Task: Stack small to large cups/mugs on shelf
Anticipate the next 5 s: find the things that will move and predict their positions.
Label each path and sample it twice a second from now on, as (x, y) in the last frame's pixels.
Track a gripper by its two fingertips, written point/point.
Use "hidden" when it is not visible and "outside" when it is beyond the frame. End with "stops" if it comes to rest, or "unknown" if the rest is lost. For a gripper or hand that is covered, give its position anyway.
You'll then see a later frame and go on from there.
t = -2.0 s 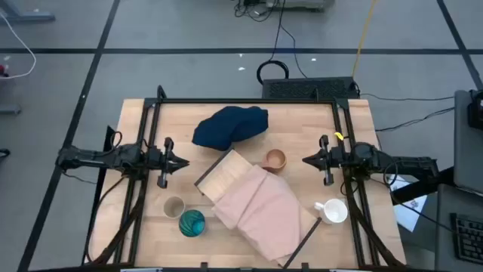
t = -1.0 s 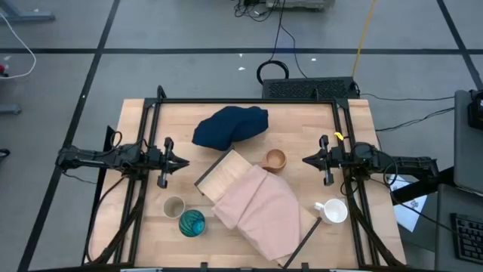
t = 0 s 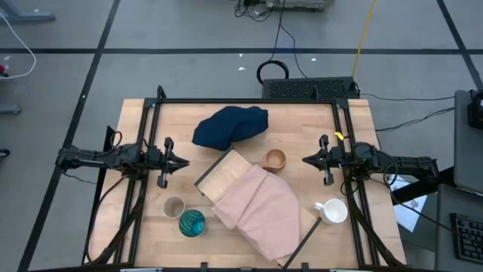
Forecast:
robot's left gripper: (190, 163)/(190, 165) (177, 141)/(177, 143) (141, 123)/(139, 125) (139, 123)/(137, 125) (154, 119)/(153, 120) (163, 111)/(163, 112) (188, 124)/(193, 130) (185, 142)/(188, 148) (191, 139)/(192, 144) (195, 139)/(197, 145) (197, 141)/(199, 147)
robot's right gripper: (302, 161)/(302, 161) (322, 137)/(322, 137) (343, 119)/(343, 119) (344, 117)/(344, 117) (333, 119)/(332, 119) (306, 117)/(307, 113) (291, 119)/(294, 113) (291, 127)/(293, 121) stops

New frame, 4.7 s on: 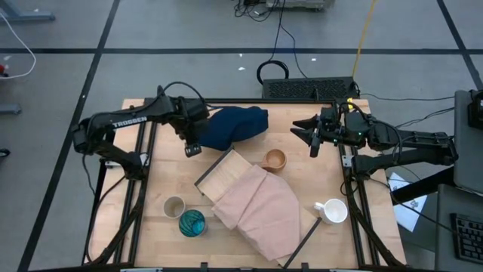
navy blue cloth: (230, 126) (230, 126) (230, 126) (230, 126) (231, 126) (232, 123) (234, 120) (232, 113) (239, 101) (255, 100) (257, 109)
robot's left gripper: (196, 142)/(198, 147) (198, 143)/(200, 149) (199, 144)/(200, 150) (198, 140)/(200, 146) (199, 143)/(199, 144) (201, 137)/(201, 137) (210, 110)/(210, 110) (221, 89)/(221, 89) (236, 68)/(236, 68) (256, 63)/(256, 63) (260, 74)/(260, 74)
robot's right gripper: (290, 129)/(293, 123) (292, 128)/(294, 123) (293, 128)/(295, 122) (293, 128)/(295, 122) (293, 128)/(295, 122) (293, 128)/(295, 122) (293, 128)/(295, 122) (293, 128)/(295, 122) (293, 128)/(295, 122) (293, 126)/(296, 120) (295, 108)/(300, 101)

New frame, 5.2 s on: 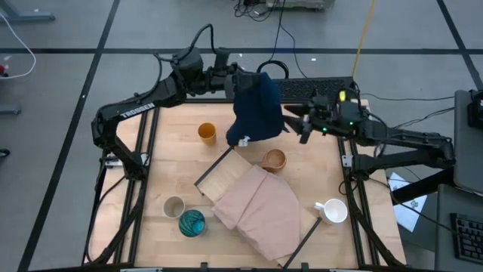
navy blue cloth: (257, 110) (260, 113) (262, 116) (262, 119) (264, 118) (282, 123) (290, 120) (293, 121) (296, 123) (300, 124) (303, 125)
robot's left gripper: (264, 77)/(264, 77) (267, 81)/(267, 81) (268, 85)/(268, 85) (269, 89)/(269, 89) (268, 89)/(268, 89) (262, 75)/(261, 77) stops
robot's right gripper: (280, 115)/(284, 106) (271, 115)/(274, 106) (272, 108)/(276, 100) (270, 107)/(273, 100) (275, 105)/(275, 105) (296, 93)/(296, 93) (305, 83)/(305, 83) (325, 74)/(325, 74) (318, 89)/(318, 89) (315, 97)/(316, 96) (304, 98)/(315, 92)

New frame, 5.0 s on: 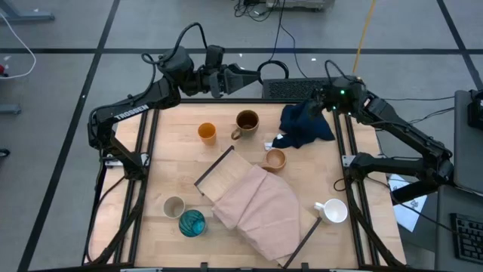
pink cloth: (262, 212) (262, 212) (262, 212) (262, 212) (262, 212) (262, 212) (262, 206) (262, 196) (263, 186) (280, 149) (296, 125)
robot's left gripper: (261, 75)/(258, 78) (260, 99)/(257, 101) (259, 102)/(257, 104) (259, 107)/(258, 110) stops
robot's right gripper: (304, 98)/(315, 92) (293, 134)/(293, 128) (310, 182)/(312, 178) (299, 201)/(302, 200) (292, 198)/(296, 198) (291, 196)/(294, 196) (291, 195)/(291, 195) (281, 174)/(281, 174) (283, 144)/(283, 144) (295, 115)/(295, 115) (317, 83)/(317, 83)

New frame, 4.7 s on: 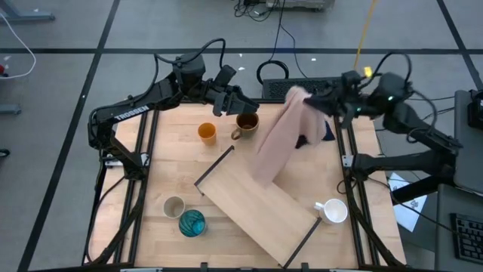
pink cloth: (288, 132) (302, 121) (315, 109) (314, 113) (310, 122) (312, 127) stops
robot's left gripper: (259, 107)/(257, 110) (259, 106)/(257, 110) (259, 107)/(257, 110) (259, 107)/(257, 110) (259, 110)/(257, 114) (259, 111)/(257, 115) (259, 111)/(257, 114) (259, 110)/(257, 114) (259, 110)/(258, 114) (259, 111)/(257, 114) (233, 100)/(236, 105)
robot's right gripper: (305, 98)/(305, 98) (320, 77)/(320, 77) (331, 73)/(331, 73) (320, 94)/(320, 94) (307, 113)/(307, 113) (304, 121)/(304, 121) (301, 115)/(302, 114) (299, 114)/(308, 110) (295, 100)/(306, 95) (288, 106)/(295, 101) (282, 119)/(283, 112)

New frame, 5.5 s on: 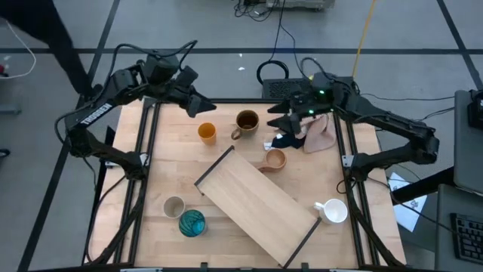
robot's left gripper: (211, 103)/(215, 108) (199, 109)/(205, 115) stops
robot's right gripper: (266, 123)/(266, 111) (256, 121)/(259, 106) (253, 124)/(258, 111) (254, 107)/(265, 100) (252, 114)/(263, 109) (253, 114)/(264, 109) (252, 120)/(262, 115) (254, 123)/(265, 119) (256, 127)/(268, 124) stops

